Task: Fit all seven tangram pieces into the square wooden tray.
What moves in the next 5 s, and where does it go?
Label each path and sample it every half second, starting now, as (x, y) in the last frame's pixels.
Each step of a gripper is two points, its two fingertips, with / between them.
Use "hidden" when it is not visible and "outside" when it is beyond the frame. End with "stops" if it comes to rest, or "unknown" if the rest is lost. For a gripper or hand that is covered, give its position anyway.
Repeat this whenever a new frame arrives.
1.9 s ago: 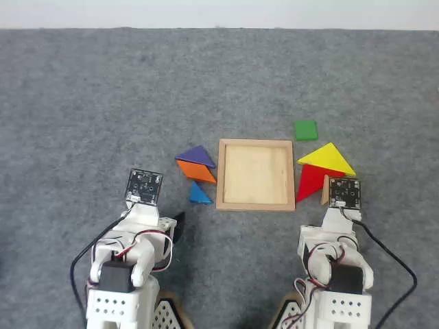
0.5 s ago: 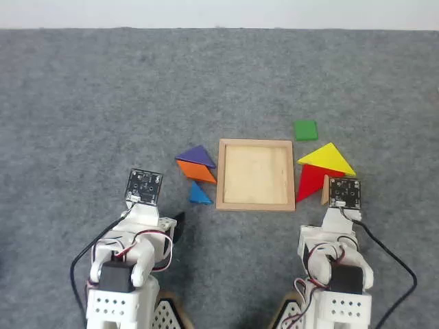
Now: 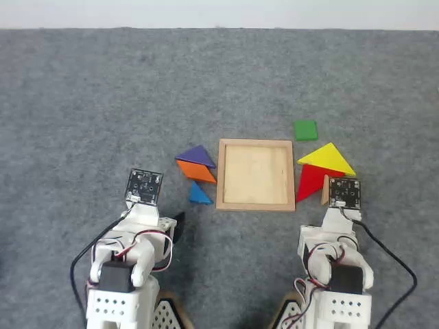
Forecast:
large yellow triangle: (328, 159) (328, 159) (328, 159) (328, 159) (328, 159) (334, 160) (361, 163) (398, 178) (414, 189) stops
right gripper: (325, 237)/(333, 238) (329, 236)/(338, 234) (336, 221)/(346, 219) (331, 198)/(342, 190) (326, 176)/(339, 161) (327, 167)/(343, 150) (351, 169)/(369, 153) (389, 182)/(407, 167) (400, 191)/(423, 178) (397, 192)/(425, 180) (395, 195)/(423, 184)

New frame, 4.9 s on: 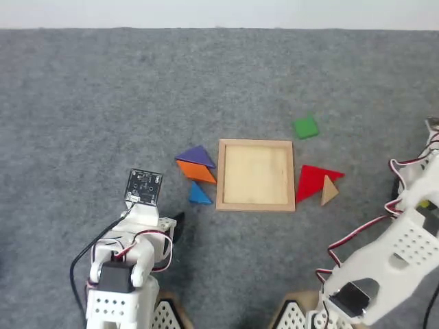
large yellow triangle: (415, 191) (403, 193) (374, 154) (298, 160) (237, 166) (236, 169) (236, 170) (233, 174) (234, 173) (236, 175) (237, 177)
right gripper: (396, 195)/(425, 183) (388, 194)/(414, 188) (362, 155)/(389, 152) (287, 162)/(313, 158) (227, 168)/(252, 163) (226, 171)/(251, 164) (225, 173)/(250, 165) (222, 177)/(247, 169) (222, 176)/(248, 169) (224, 176)/(251, 170) (225, 174)/(254, 167)

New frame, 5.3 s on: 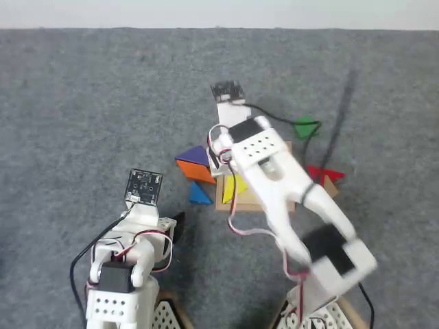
large red triangle: (314, 180) (314, 180) (314, 180) (314, 180) (314, 179) (315, 175) (315, 169) (318, 167) (323, 165) (328, 163) (329, 162)
right gripper: (225, 169)/(255, 162) (320, 145)/(350, 143) (315, 179)/(344, 174) (296, 175)/(326, 183) (301, 170)/(328, 183) (304, 163)/(327, 179) (305, 154)/(327, 173) (308, 152)/(331, 169) (312, 152)/(337, 164) (316, 152)/(342, 160) (313, 154)/(342, 159)

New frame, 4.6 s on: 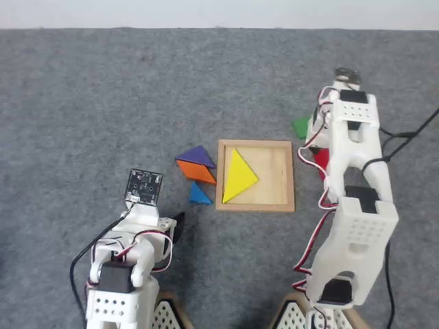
large red triangle: (329, 162) (329, 162) (328, 162) (328, 162) (327, 162) hidden (359, 167) (360, 167) (361, 168) (359, 167) (358, 166)
right gripper: (317, 152)/(344, 159) (312, 154)/(342, 159) (310, 155)/(340, 160) (311, 155)/(341, 160) (312, 154)/(341, 160) (306, 145)/(334, 144) (337, 155)/(363, 154) (343, 163)/(372, 161) (340, 171)/(373, 166) (339, 168)/(372, 167) (339, 163)/(370, 168)

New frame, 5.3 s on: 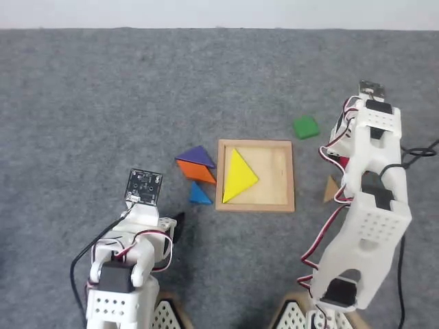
large red triangle: (357, 165) (352, 159) (350, 159) (349, 159) (350, 160) (352, 161) (351, 160) (350, 160) (351, 160) (353, 160) (357, 161)
right gripper: (338, 160)/(368, 168) (334, 154)/(364, 163) (331, 149)/(364, 164) (330, 149)/(365, 166) (331, 151)/(366, 168) (332, 152)/(368, 170) (331, 152)/(367, 169) (330, 151)/(366, 168) (331, 150)/(365, 168) (337, 148)/(365, 170) (341, 150)/(368, 170)

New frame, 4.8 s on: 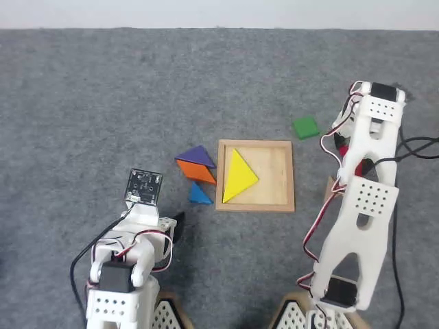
large red triangle: (354, 160) (361, 164) (363, 166) (365, 169) (368, 173) (369, 175) (367, 174) (365, 174) stops
right gripper: (340, 147)/(365, 171) (343, 154)/(373, 169) (340, 151)/(374, 159) (340, 150)/(375, 151) (348, 159)/(380, 153) (355, 170)/(384, 161) (354, 175)/(383, 163) (351, 176)/(380, 163) (345, 176)/(375, 162) (341, 178)/(373, 163) (340, 178)/(372, 163)

